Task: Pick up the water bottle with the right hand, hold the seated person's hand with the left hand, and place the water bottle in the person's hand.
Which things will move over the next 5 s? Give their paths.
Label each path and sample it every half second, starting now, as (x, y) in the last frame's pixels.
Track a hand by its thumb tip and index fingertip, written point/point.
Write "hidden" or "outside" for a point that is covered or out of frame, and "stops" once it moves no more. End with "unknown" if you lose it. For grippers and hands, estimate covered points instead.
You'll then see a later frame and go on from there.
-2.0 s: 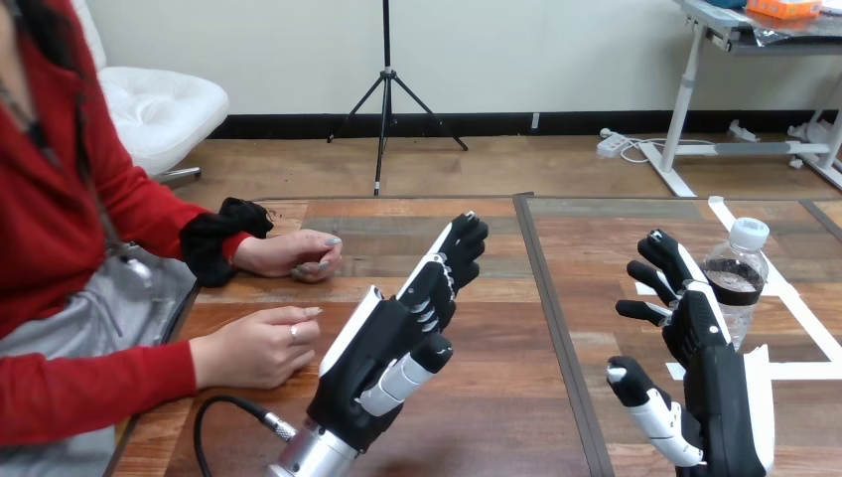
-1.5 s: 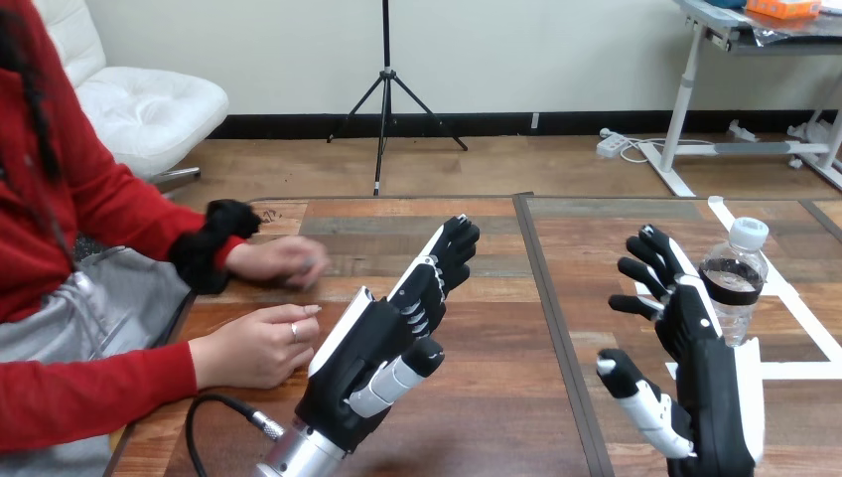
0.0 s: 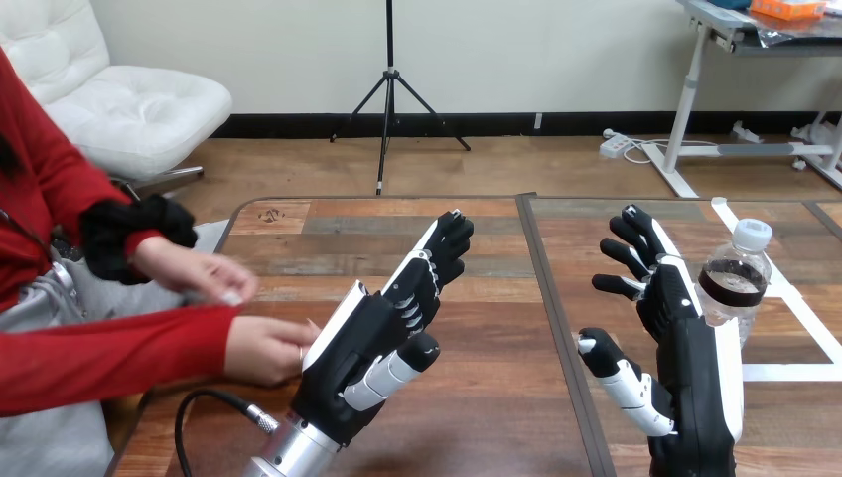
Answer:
right robot hand: (583, 340)/(629, 209) (580, 339)/(631, 209) (588, 336)/(647, 209) (612, 334)/(695, 210) (651, 334)/(755, 217) (703, 329)/(824, 228) (735, 335)/(840, 250) (759, 332)/(840, 283) (757, 328)/(840, 294) (748, 313)/(840, 290) (735, 299)/(837, 282)
human hand, with ring on the left: (320, 329)/(313, 348) (307, 308)/(308, 325) (330, 300)/(333, 320) (339, 307)/(335, 326) (325, 311)/(323, 332) (324, 310)/(322, 331) (322, 311)/(321, 332) stops
human hand, with black scrunchie on the right: (236, 299)/(250, 293) (250, 290)/(258, 285) (257, 291)/(266, 289) (269, 290)/(279, 290) (320, 243)/(314, 265) (343, 232)/(335, 250) (338, 235)/(331, 252) stops

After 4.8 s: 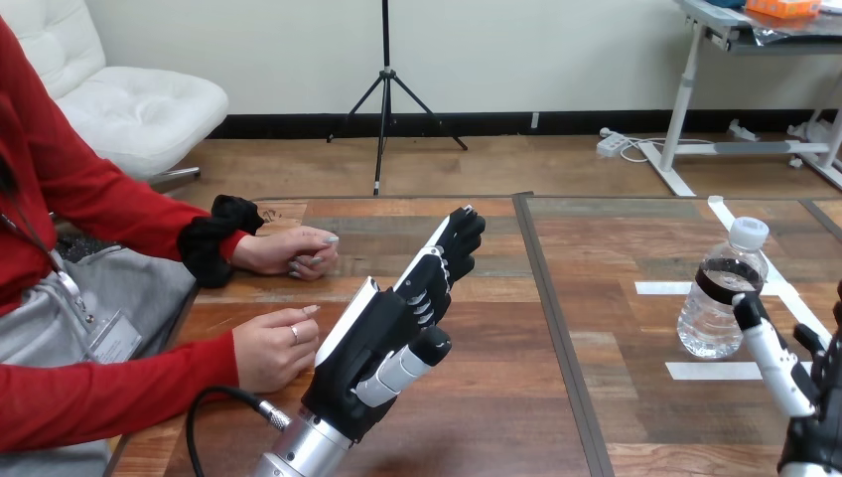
right robot hand: (741, 300)/(840, 283) (727, 297)/(831, 280) (713, 293)/(819, 276) (698, 287)/(803, 271) (684, 283)/(784, 269) (685, 285)/(783, 273) (691, 285)/(791, 274) (680, 277)/(780, 266) (669, 274)/(769, 261) stops

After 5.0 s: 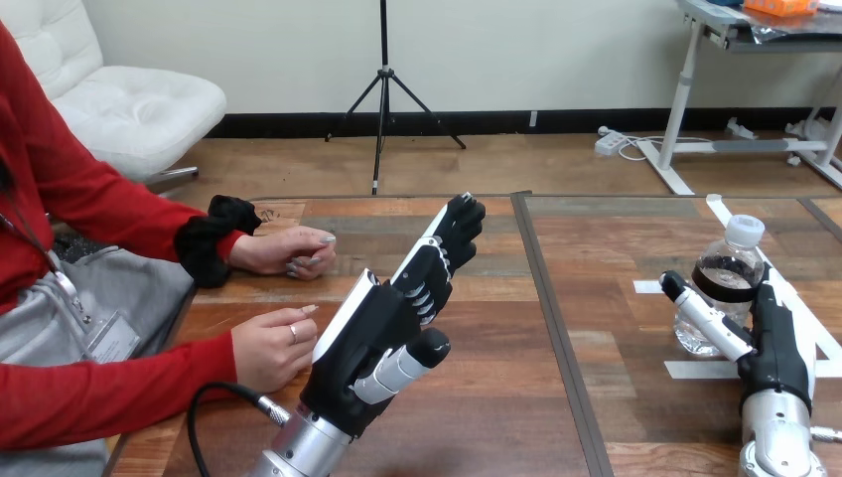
clear water bottle with black band: (720, 289) (718, 289) (716, 289) (713, 289) (705, 291) (696, 291) (691, 286) (686, 281) (674, 274) (653, 265) (629, 264)
left robot hand: (442, 341)/(468, 195) (433, 341)/(464, 191) (424, 340)/(460, 188) (416, 338)/(457, 185) (415, 339)/(458, 186) (417, 341)/(461, 187) (418, 341)/(462, 188) (418, 340)/(464, 188) (420, 339)/(464, 188) (422, 337)/(463, 188) (441, 345)/(467, 191)
right robot hand: (666, 278)/(764, 266) (663, 280)/(765, 266) (661, 283)/(766, 265) (662, 295)/(758, 270) (665, 298)/(745, 276) (665, 294)/(735, 278) (658, 289)/(731, 274) (652, 284)/(726, 271) (640, 278)/(714, 263) (620, 273)/(689, 248) (595, 274)/(660, 244)
human hand, with ring on the left: (316, 308)/(316, 329) (316, 308)/(315, 329) (317, 308)/(315, 329) (237, 221)/(263, 250) (107, 112)/(137, 131) (17, 47)/(34, 50) (15, 50)/(28, 48) (14, 53)/(21, 46) (13, 55)/(17, 46) (12, 53)/(18, 49) (12, 55)/(25, 63)

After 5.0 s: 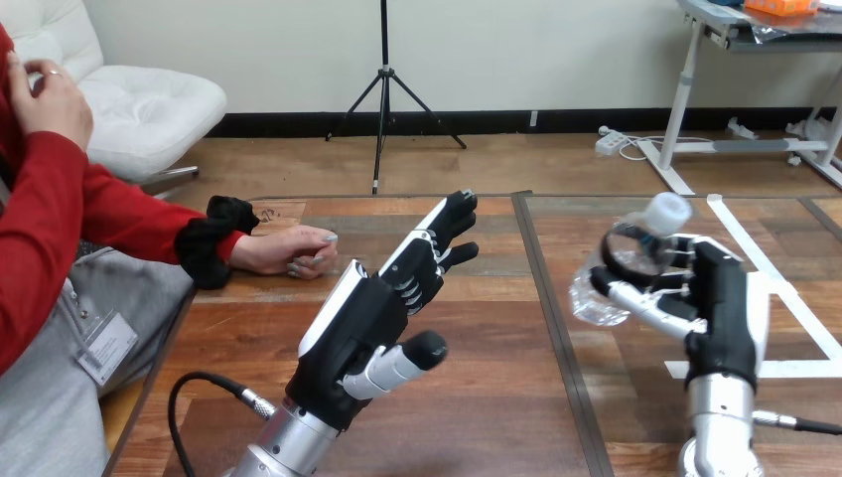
clear water bottle with black band: (629, 264) (593, 283) (567, 296) (551, 296) (550, 282) (550, 282) (550, 282) (551, 285) (553, 285) (557, 293) (563, 306)
left robot hand: (441, 345)/(467, 191) (475, 368)/(472, 199) (455, 364)/(444, 191) (422, 347)/(403, 170) (377, 320)/(351, 138) (382, 330)/(358, 151) (392, 343)/(373, 164) (393, 343)/(373, 164) (387, 344)/(368, 164) (353, 360)/(340, 189) (303, 382)/(298, 228)
right robot hand: (595, 274)/(660, 244) (563, 299)/(624, 261) (538, 316)/(604, 266) (521, 320)/(593, 261) (518, 308)/(595, 245) (518, 309)/(595, 246) (518, 310)/(595, 246) (518, 312)/(595, 248) (521, 311)/(598, 249) (526, 316)/(602, 256) (531, 328)/(605, 268)
human hand, with ring on the left: (12, 55)/(25, 63) (8, 53)/(18, 53) (8, 54)/(22, 58) (21, 62)/(37, 68) (92, 110)/(117, 110) (246, 231)/(267, 236) (331, 312)/(325, 333) (333, 316)/(328, 335) (336, 317)/(330, 337) (340, 319)/(334, 339) (342, 321)/(337, 341)

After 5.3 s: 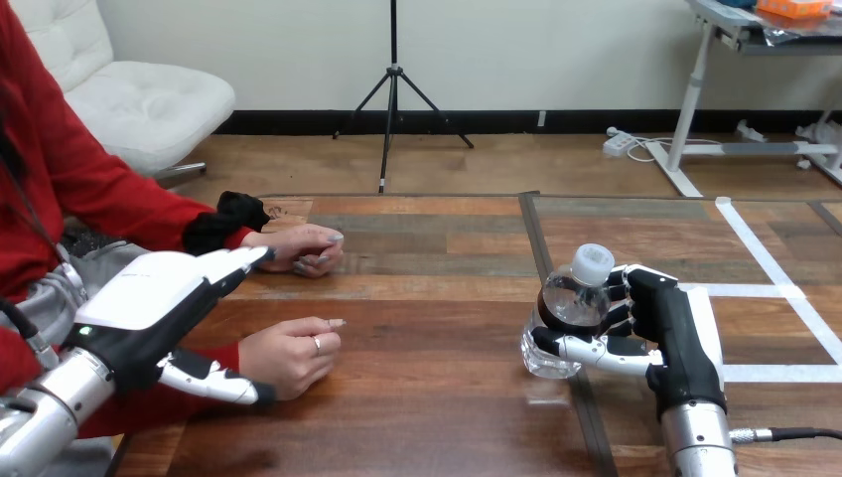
clear water bottle with black band: (567, 314) (567, 290) (572, 266) (581, 265) (588, 267) (592, 263) stops
left robot hand: (274, 395)/(272, 252) (261, 395)/(268, 261) (247, 390)/(261, 262) (228, 398)/(249, 268) (209, 400)/(224, 279) (201, 399)/(213, 287) (199, 396)/(208, 293) (196, 389)/(209, 293) (199, 385)/(208, 293) (202, 382)/(207, 294) (205, 378)/(207, 295)
right robot hand: (534, 335)/(606, 275) (535, 314)/(612, 252) (538, 291)/(621, 229) (546, 291)/(631, 229) (551, 294)/(638, 231) (554, 290)/(641, 228) (556, 284)/(645, 221) (556, 283)/(645, 220) (555, 284)/(643, 222) stops
human hand, with ring on the left: (343, 323)/(339, 343) (345, 323)/(341, 343) (349, 325)/(343, 345) (357, 335)/(347, 352) (366, 342)/(354, 359) (368, 346)/(357, 360) (367, 342)/(357, 356) stops

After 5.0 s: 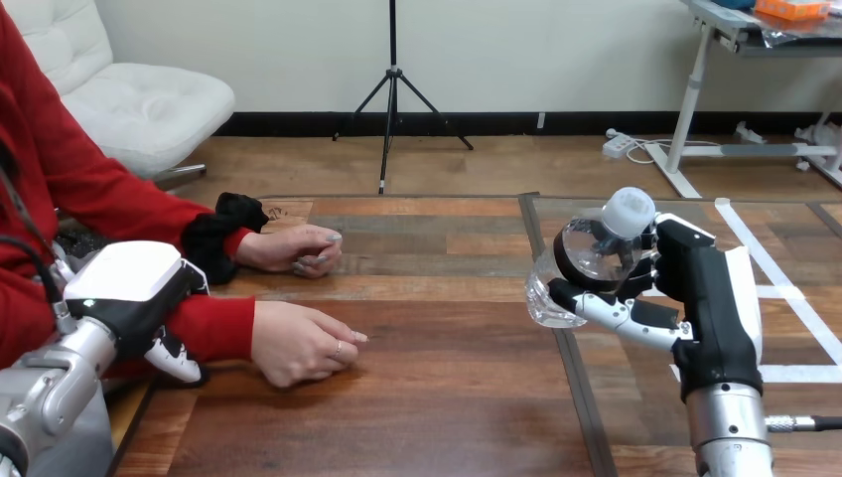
clear water bottle with black band: (589, 260) (565, 267) (542, 274) (521, 272) (500, 267) (480, 265) (465, 270) (458, 279) (454, 287) stops
left robot hand: (205, 378)/(207, 295) (223, 372)/(216, 295) (241, 366)/(226, 294) (250, 364)/(234, 293) (257, 363)/(241, 293) (265, 359)/(252, 289) (278, 352)/(269, 281) (292, 345)/(286, 271) (310, 334)/(309, 261) (324, 330)/(332, 257) (330, 332)/(343, 256)
right robot hand: (551, 286)/(639, 225) (530, 293)/(614, 233) (509, 300)/(588, 240) (489, 299)/(566, 236) (469, 296)/(544, 230) (449, 294)/(523, 226) (436, 299)/(507, 229) (430, 309)/(499, 237) (426, 316)/(494, 244) stops
human hand, with ring on the left: (366, 337)/(357, 353) (371, 335)/(361, 351) (375, 333)/(366, 350) (382, 324)/(380, 349) (388, 313)/(396, 348) (392, 289)/(412, 352) (397, 262)/(429, 355) (414, 263)/(447, 350) (429, 270)/(464, 357) (436, 273)/(475, 374) (438, 273)/(479, 385)

